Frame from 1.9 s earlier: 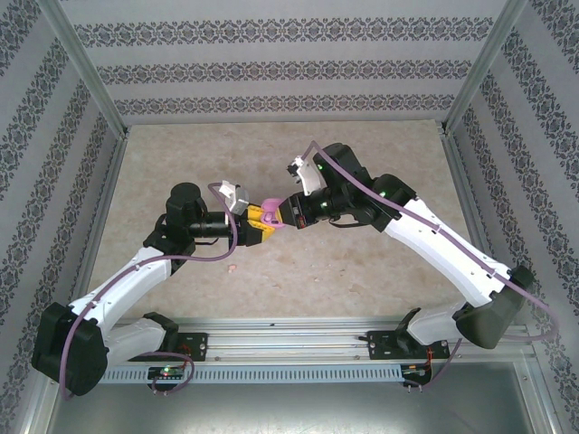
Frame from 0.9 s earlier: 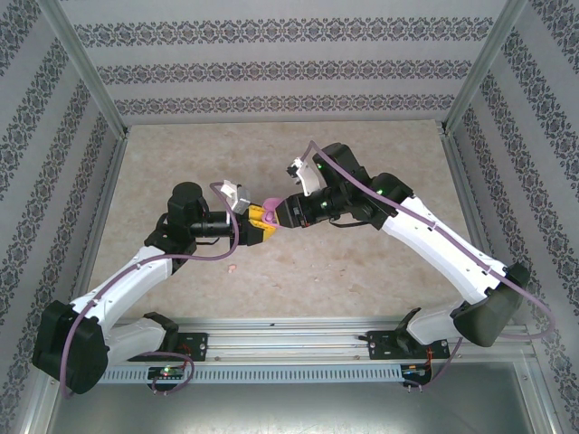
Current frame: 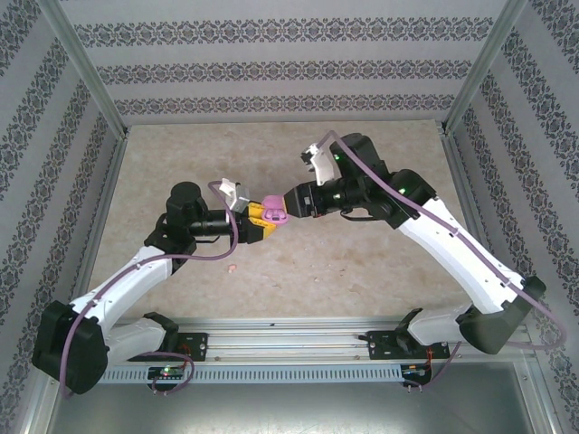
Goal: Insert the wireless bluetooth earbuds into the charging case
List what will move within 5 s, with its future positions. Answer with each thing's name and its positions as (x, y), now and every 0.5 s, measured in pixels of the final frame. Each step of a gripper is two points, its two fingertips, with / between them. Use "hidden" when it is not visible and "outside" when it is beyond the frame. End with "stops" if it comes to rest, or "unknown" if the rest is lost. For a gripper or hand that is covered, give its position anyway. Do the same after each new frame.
purple charging case: (275, 210) (277, 209) (277, 203) (279, 197) (278, 197) (278, 197) (285, 195) (308, 184) (288, 189) (278, 194) (281, 195)
robot's left gripper: (273, 216)/(275, 224) (274, 216)/(276, 224) (275, 208)/(277, 216) (279, 198)/(281, 207) (279, 196)/(281, 205) (280, 194)/(282, 203) (272, 190)/(280, 213) (258, 190)/(273, 209) (234, 195)/(255, 210) (228, 207)/(249, 220) (221, 206)/(244, 217)
robot's right gripper: (284, 204)/(295, 201) (289, 177)/(301, 178) (275, 182)/(286, 184) (288, 194)/(301, 197) (283, 192)/(294, 200) (275, 189)/(280, 195) (281, 187)/(285, 193) (312, 180)/(316, 186) (280, 185)/(285, 190) (275, 188)/(283, 194) (284, 191)/(295, 196)

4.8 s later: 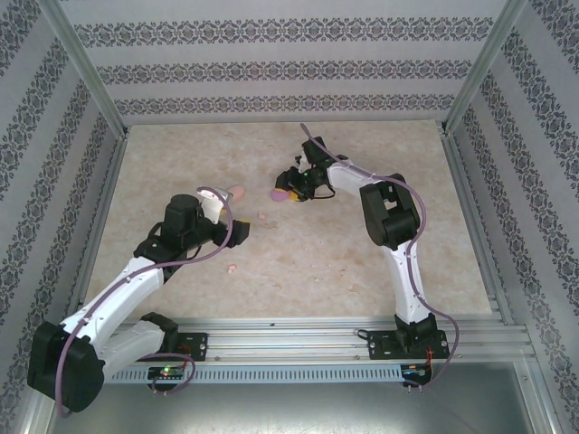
pink charging case: (236, 193) hidden hidden hidden hidden hidden (263, 205) (268, 211) (275, 218) (278, 220) (271, 204)
robot's left gripper: (225, 210)/(247, 222) (214, 198)/(236, 204) (221, 186)/(240, 192) (218, 189)/(240, 197) (229, 192)/(247, 201) (231, 199)/(239, 203) (251, 206)/(258, 212) (275, 225)/(279, 234) (279, 224)/(282, 233) (275, 217)/(282, 231) (250, 185)/(263, 204)
robot's right gripper: (278, 189)/(288, 195) (293, 184)/(306, 190) (309, 212)/(324, 217) (317, 229)/(332, 235) (318, 227)/(334, 233) (322, 222)/(336, 228) (318, 219)/(331, 227) (295, 217)/(307, 226) (276, 219)/(287, 227) (274, 218)/(278, 221) (273, 196)/(276, 201)

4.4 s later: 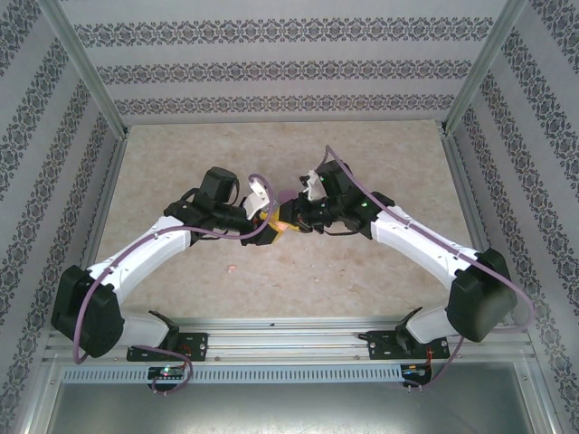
pink charging case: (280, 223) (272, 207) (265, 191) (260, 181) (259, 180) (258, 180) (258, 179) (257, 179) (256, 185) (255, 199) (254, 205)
robot's left gripper: (277, 222)/(281, 232) (258, 194)/(271, 215) (254, 179)/(260, 195) (255, 174)/(260, 190) (258, 176)/(262, 189) (260, 174)/(263, 187) (260, 175)/(263, 186) (260, 177)/(262, 186) (260, 181)/(261, 191) (256, 197)/(257, 208) (257, 206)/(257, 217)
robot's right gripper: (276, 220)/(280, 222) (275, 203)/(278, 207) (268, 178)/(269, 183) (263, 174)/(264, 180) (262, 174)/(262, 180) (261, 172)/(261, 178) (261, 173)/(261, 179) (260, 173)/(260, 179) (279, 168)/(280, 178) (279, 205)/(291, 191) (262, 212)/(269, 198)

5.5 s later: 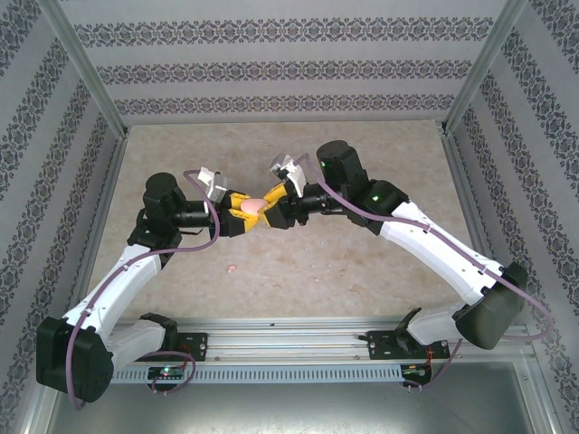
robot's right gripper: (259, 214)/(264, 202) (261, 213)/(264, 206) (260, 204)/(265, 198) (261, 196)/(267, 191) (268, 178)/(276, 174) (266, 188)/(278, 181) (261, 211)/(273, 196) (258, 213)/(269, 197) (260, 198)/(273, 185) (258, 190)/(269, 182) (261, 194)/(263, 192)

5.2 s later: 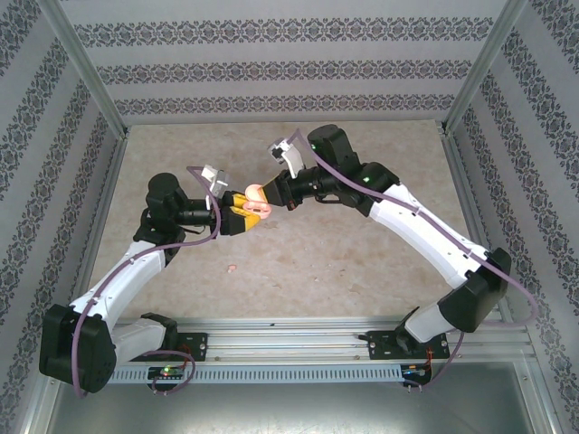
pink charging case: (257, 202) (256, 203) (255, 203) (255, 205) (256, 206) (256, 207) (255, 209) (256, 207) (256, 201) (253, 195) (236, 186)
robot's left gripper: (260, 208)/(259, 217) (258, 203)/(256, 222) (257, 203)/(257, 224) (257, 204)/(257, 225) (258, 203)/(258, 222) (258, 203)/(257, 224) (257, 209)/(257, 223) (257, 211)/(257, 222) (257, 206)/(257, 216) (252, 200)/(254, 208) (235, 192)/(239, 198)
robot's right gripper: (261, 192)/(263, 190) (261, 190)/(263, 188) (260, 192)/(261, 190) (261, 195)/(262, 193) (260, 198)/(261, 195) (260, 198)/(261, 196) (259, 199)/(260, 197) (258, 200)/(261, 195) (259, 204)/(271, 188) (264, 206)/(279, 195) (277, 210)/(291, 209)

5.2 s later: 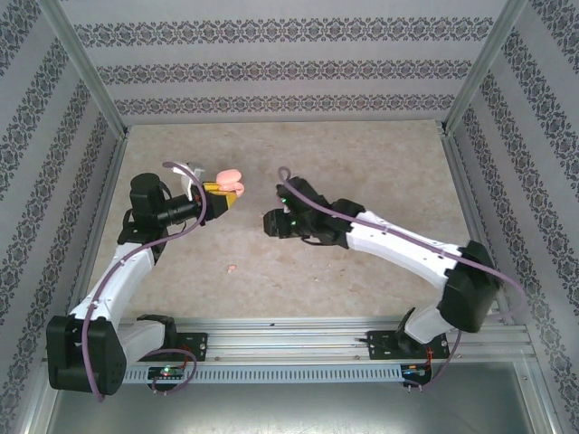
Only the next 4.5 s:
pink charging case: (230, 183) (214, 179) (211, 178) (210, 183) (207, 183) (208, 184) (205, 185) (199, 183) (204, 186) (220, 189)
robot's left gripper: (228, 189)/(233, 194) (213, 186)/(220, 189) (209, 186)/(217, 188) (208, 190)/(216, 193) (205, 190)/(214, 193) (206, 192)/(214, 195) (204, 193)/(212, 196) (196, 190)/(205, 192) (201, 192)/(209, 194) (217, 198)/(223, 201)
robot's right gripper: (268, 224)/(280, 223) (239, 260)/(253, 262) (221, 276)/(235, 279) (225, 266)/(238, 269) (224, 265)/(237, 268) (222, 269)/(236, 272) (221, 267)/(232, 268) (227, 266)/(237, 266) (237, 264)/(242, 264) (279, 252)/(283, 252)

